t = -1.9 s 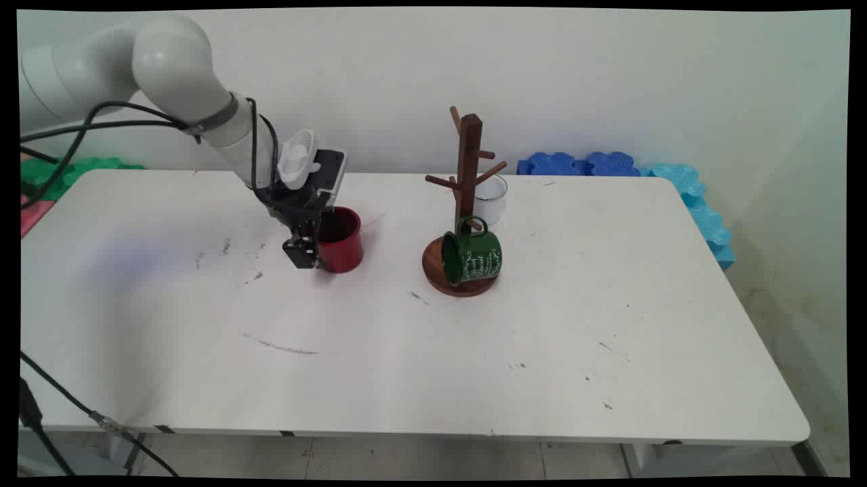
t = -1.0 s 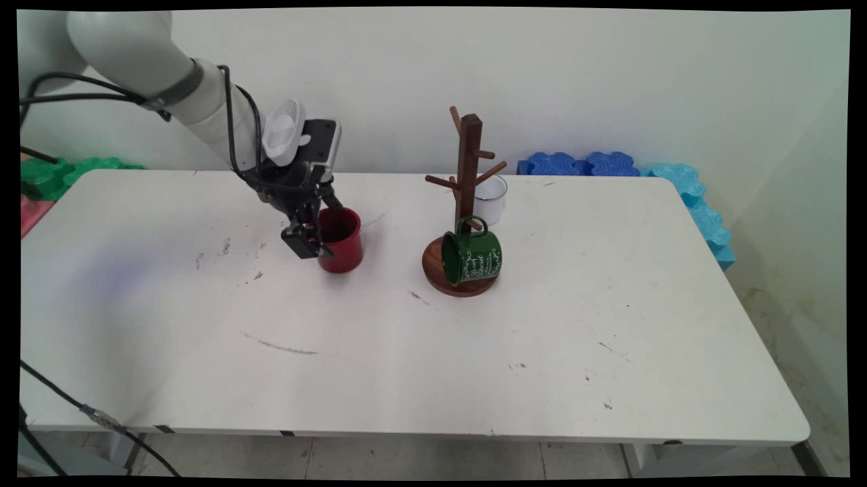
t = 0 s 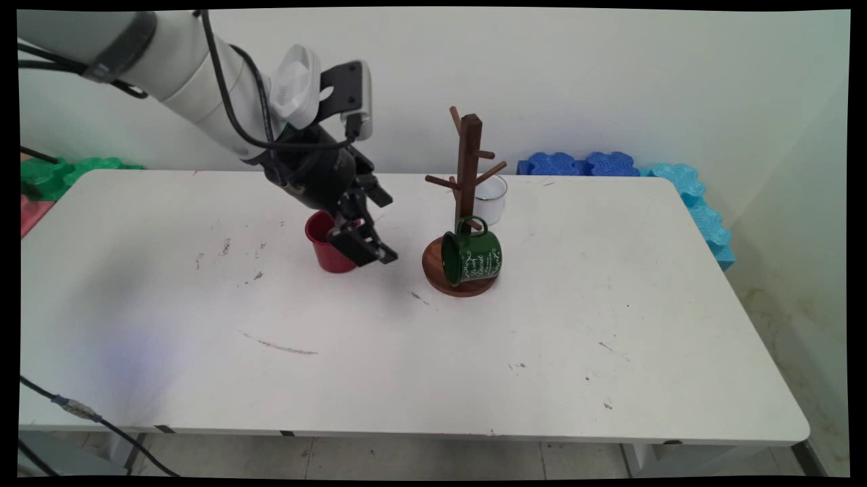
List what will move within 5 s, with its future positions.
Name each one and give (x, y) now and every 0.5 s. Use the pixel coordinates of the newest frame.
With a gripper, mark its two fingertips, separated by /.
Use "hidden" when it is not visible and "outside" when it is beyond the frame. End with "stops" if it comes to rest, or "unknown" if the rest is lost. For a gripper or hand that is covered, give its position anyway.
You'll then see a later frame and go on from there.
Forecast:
black robot gripper: (393, 258)/(389, 202) (421, 256)/(410, 197) (433, 253)/(421, 191) (440, 250)/(424, 188) (443, 246)/(423, 189) (441, 249)/(419, 200) (439, 251)/(414, 211) (441, 254)/(415, 221) (449, 259)/(423, 231) (458, 263)/(433, 238) (469, 269)/(445, 240)

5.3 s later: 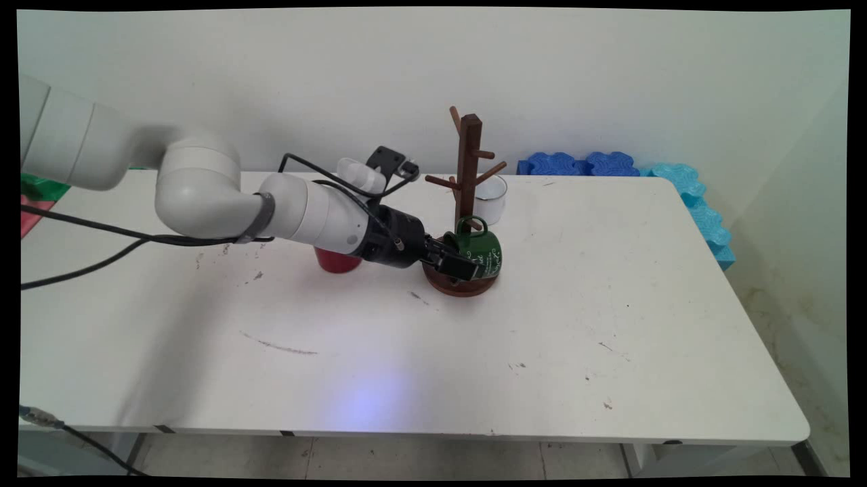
green mug: (471, 256) (475, 250) (478, 248) (481, 251) (484, 255) (471, 260) (445, 263) (416, 267) (386, 271) (361, 277) (345, 277)
black robot gripper: (477, 272)/(454, 242) (472, 266)/(462, 253) (470, 264)/(465, 257) (472, 267)/(468, 261) (475, 272)/(471, 265) (461, 276)/(457, 268) (433, 279)/(431, 271) (401, 282)/(401, 273) (370, 285)/(371, 276) (343, 292)/(346, 283) (328, 294)/(332, 285)

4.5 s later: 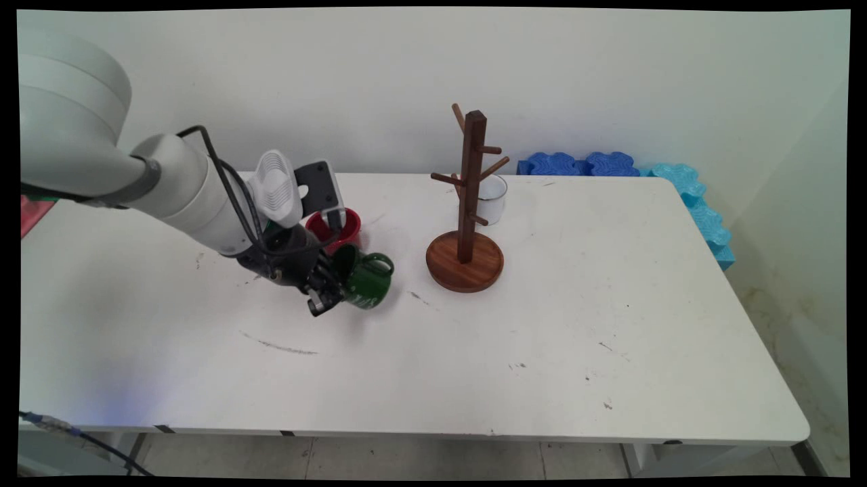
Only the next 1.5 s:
green mug: (362, 277) (346, 277) (336, 277) (331, 277)
black robot gripper: (344, 292)/(347, 283) (329, 294)/(333, 285) (319, 295)/(323, 285) (315, 295)/(320, 285)

